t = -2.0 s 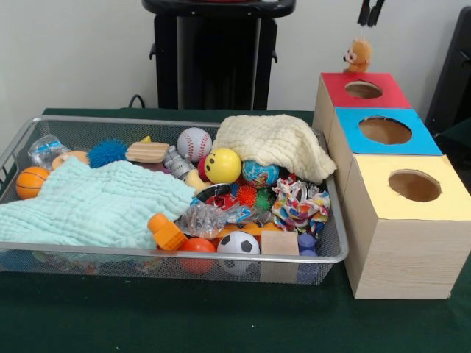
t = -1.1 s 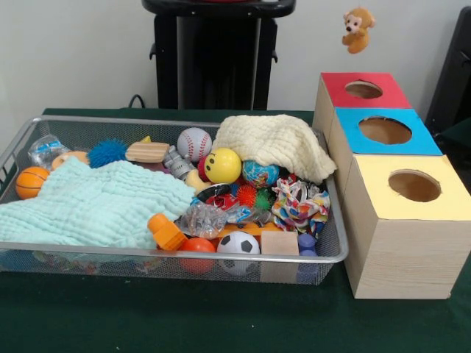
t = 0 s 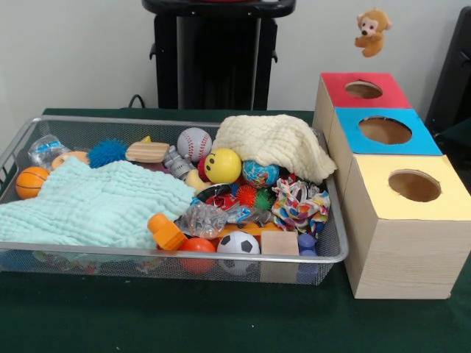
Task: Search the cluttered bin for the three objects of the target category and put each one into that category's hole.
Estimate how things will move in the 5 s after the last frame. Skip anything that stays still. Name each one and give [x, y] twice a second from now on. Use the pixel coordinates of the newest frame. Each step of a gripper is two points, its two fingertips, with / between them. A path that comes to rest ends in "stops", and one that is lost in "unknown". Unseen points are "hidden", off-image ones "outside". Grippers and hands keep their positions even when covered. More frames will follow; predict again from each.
brown plush monkey: [372, 32] [374, 45] [375, 68] [371, 82] [369, 89] [364, 94] hidden hidden hidden hidden hidden
gripper: outside [381, 3]/[381, 3] [381, 26]/[381, 26] [380, 48]/[380, 48] [375, 53]/[375, 53] [373, 62]/[369, 61] [378, 65]/[353, 62] [369, 69]/[345, 66] [326, 83]/[302, 78] [279, 91]/[255, 84] [232, 128]/[207, 121]

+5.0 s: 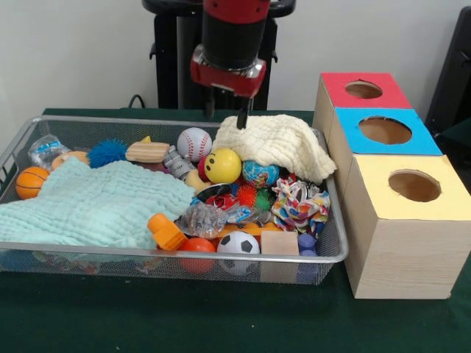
yellow smiley ball: [222, 166] [216, 184] [219, 189] [217, 190] [215, 184] [213, 176] stops
long orange building block: [169, 234] [163, 234] [158, 234] stops
gripper: [232, 128]/[207, 121] [218, 171]/[194, 166] [225, 189]/[201, 186] [223, 192]/[199, 189] [220, 172]/[195, 170] [212, 143]/[186, 140] [206, 146]/[179, 142] [199, 166]/[170, 162] [190, 186]/[162, 181] [193, 195]/[166, 191] [195, 196]/[169, 193]

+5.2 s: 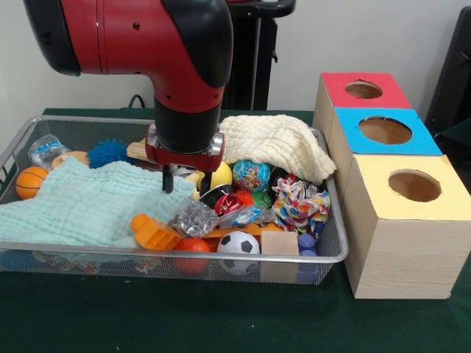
mint green cloth: [94, 207] [94, 207] [94, 207] [94, 207] [94, 207] [94, 207] [93, 207] [93, 208] [87, 204] [79, 191] [75, 186]
long orange building block: [157, 234] [157, 234] [157, 234] [157, 234] [157, 234] [157, 234] [157, 234] [157, 234] [155, 234] [150, 235] [147, 235]
gripper: [195, 196]/[168, 193] [183, 198]/[168, 196] [167, 199]/[167, 199] [168, 200]/[162, 199] [178, 202]/[150, 197] [175, 205]/[147, 201] [146, 206]/[143, 206] [145, 209]/[145, 209] [128, 175]/[128, 175] [88, 110]/[88, 110] [80, 113]/[80, 113]

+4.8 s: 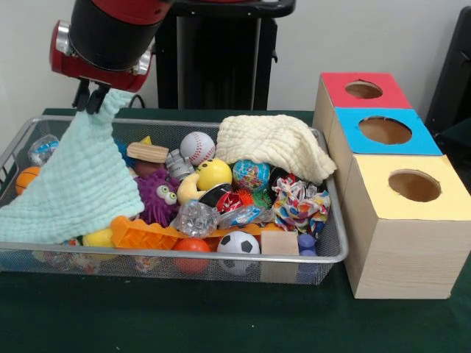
mint green cloth: [75, 184] [74, 188] [69, 199] [72, 207] stops
gripper: [79, 110]/[79, 110] [76, 121]/[76, 121] [50, 141]/[25, 136] [49, 151]/[14, 143] [93, 158]/[61, 153] [160, 149]/[131, 149] [187, 164]/[160, 165] [204, 181]/[176, 183] [208, 185]/[181, 188] [205, 191]/[178, 193] [192, 190]/[172, 191]

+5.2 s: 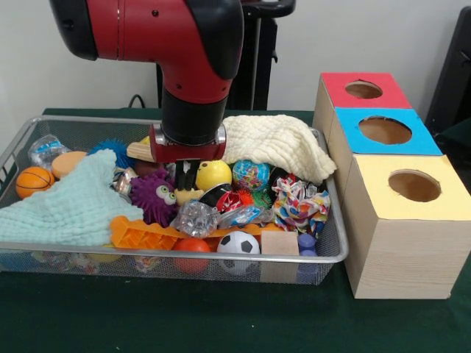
gripper: [181, 190]/[179, 190] [183, 197]/[183, 197] [185, 187]/[185, 187] [174, 126]/[174, 126] [172, 116]/[172, 116] [183, 157]/[183, 157] [195, 188]/[195, 188] [204, 189]/[177, 189] [201, 186]/[175, 186] [197, 188]/[172, 188] [198, 201]/[173, 201]

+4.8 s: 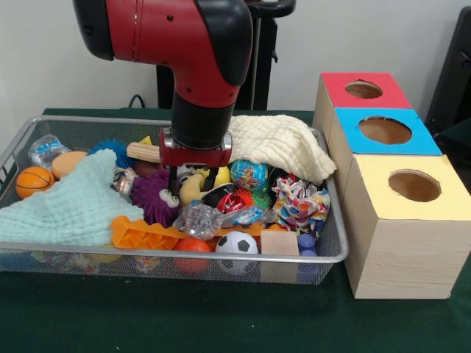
pale yellow plush animal: [192, 192] [193, 193] [193, 194] [192, 187] [185, 128] [183, 87] [218, 87] [310, 76] [366, 52] [377, 50] [365, 84]
gripper: [198, 196]/[173, 196] [198, 203]/[173, 203] [186, 204]/[185, 204] [185, 201]/[184, 201] [181, 134]/[180, 134] [177, 84]/[176, 84] [205, 88]/[204, 88] [310, 85]/[309, 85] [375, 51]/[374, 51] [374, 52]/[373, 52] [361, 88]/[361, 88]

